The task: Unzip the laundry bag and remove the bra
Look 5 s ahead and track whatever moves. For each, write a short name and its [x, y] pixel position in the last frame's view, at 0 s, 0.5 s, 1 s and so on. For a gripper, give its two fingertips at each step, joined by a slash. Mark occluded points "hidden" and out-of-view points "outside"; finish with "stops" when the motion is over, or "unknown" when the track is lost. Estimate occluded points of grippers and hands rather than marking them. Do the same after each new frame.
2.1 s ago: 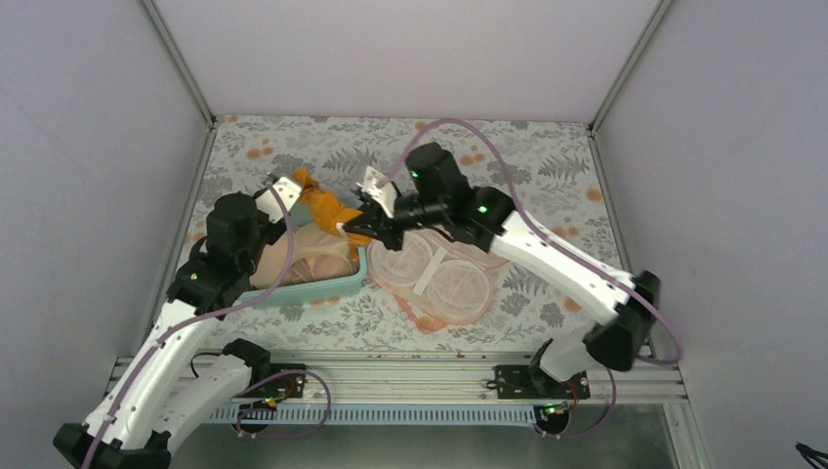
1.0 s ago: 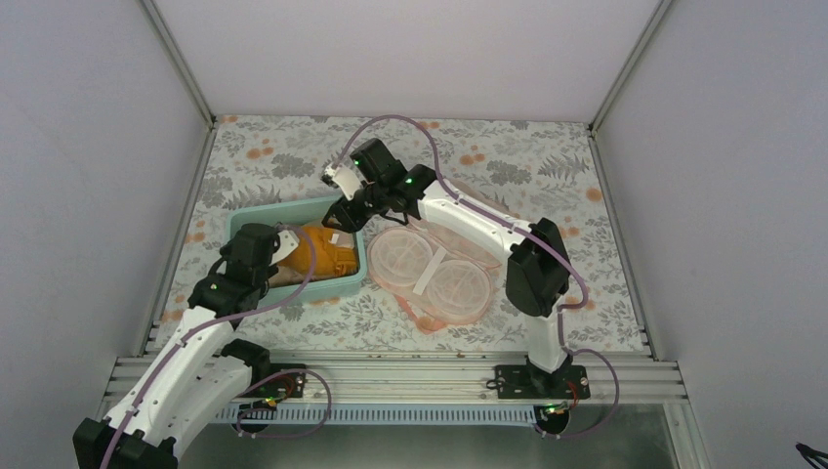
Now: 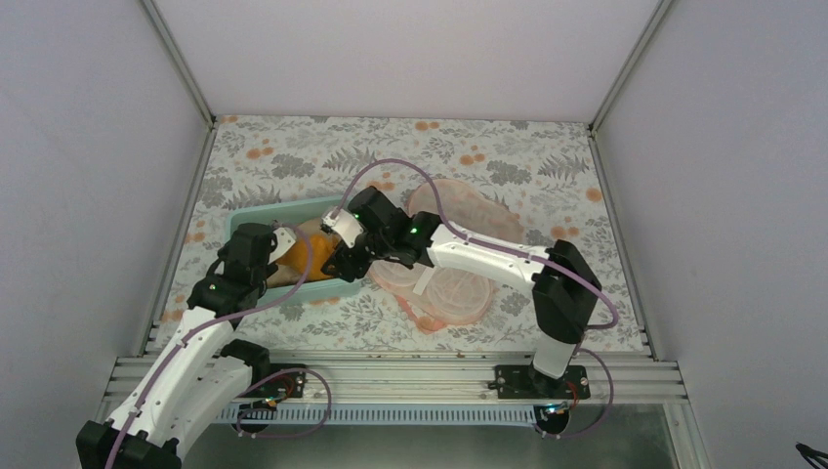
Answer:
orange bra: [312, 254] [315, 238] [316, 239] [311, 227] [297, 199] [318, 237] [317, 237] [327, 233] [329, 232] [329, 228] [305, 250]
robot's left gripper: [246, 240]/[249, 244] [236, 229]/[240, 232] [245, 223]/[249, 226] [253, 214]/[255, 215] [257, 190]/[265, 192] [287, 256]/[304, 246] [250, 220]/[285, 214] [269, 216]/[279, 261] [279, 243]/[280, 263] [266, 233]/[267, 234] [235, 252]/[235, 254]
robot's right gripper: [323, 271]/[336, 253] [337, 247]/[338, 246] [336, 245]/[336, 244] [338, 227]/[338, 226] [340, 229]/[341, 227] [342, 231]/[342, 229] [347, 229]/[347, 227] [348, 228]/[348, 226] [347, 228]/[348, 226] [342, 238]/[342, 236] [329, 261]/[328, 259]

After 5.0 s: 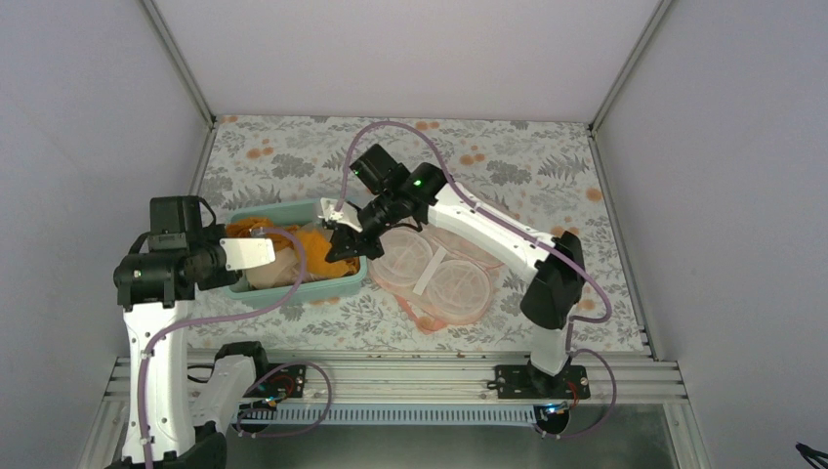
pink patterned mesh laundry bag: [444, 254] [444, 254] [444, 254] [444, 254] [444, 254] [444, 254] [444, 254] [439, 256] [442, 254] [463, 243] [473, 237]
robot's left gripper: [235, 249]/[236, 251] [251, 260]/[251, 261] [251, 232]/[253, 234] [240, 208]/[253, 219] [230, 163]/[261, 185] [332, 175]/[358, 204] [400, 220]/[425, 240] [394, 246]/[426, 255] [382, 236]/[415, 244] [380, 237]/[413, 245] [403, 237]/[420, 242]
robot's right gripper: [329, 259]/[328, 257] [336, 243]/[336, 238] [336, 213]/[343, 199] [329, 201]/[340, 183] [328, 214]/[343, 197] [500, 188]/[528, 193] [506, 220]/[532, 228] [504, 224]/[518, 227] [520, 214]/[522, 215] [533, 189]/[534, 189] [488, 205]/[490, 205]

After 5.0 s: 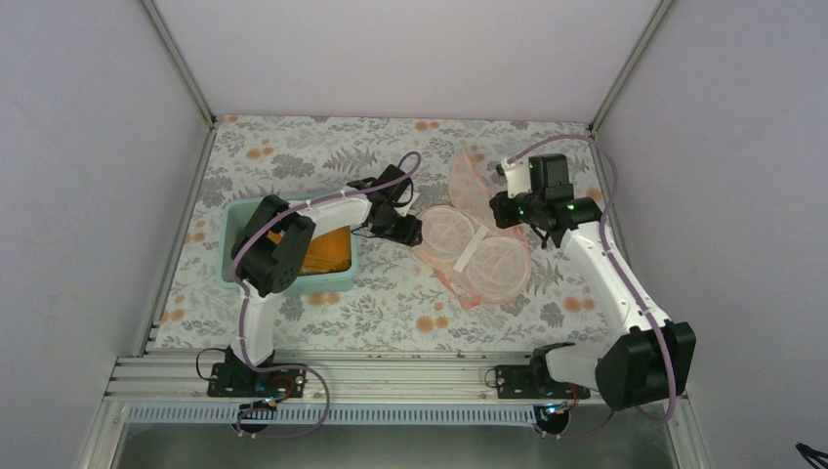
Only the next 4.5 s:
pink patterned mesh laundry bag: [474, 237] [447, 250] [436, 248] stops
robot's left gripper: [401, 236]/[421, 242] [403, 217]/[404, 217] [398, 210]/[398, 211] [395, 206]/[403, 208] [381, 162]/[412, 173] [310, 92]/[352, 114] [222, 151]/[269, 159] [245, 199]/[287, 204] [242, 181]/[287, 188] [242, 175]/[287, 182]
robot's right gripper: [490, 203]/[492, 203] [449, 245]/[450, 244] [424, 293]/[425, 291] [419, 303]/[425, 285] [404, 244]/[427, 210] [475, 179]/[510, 168] [505, 192]/[544, 185] [503, 220]/[541, 213] [496, 211]/[534, 202] [499, 205]/[536, 196]

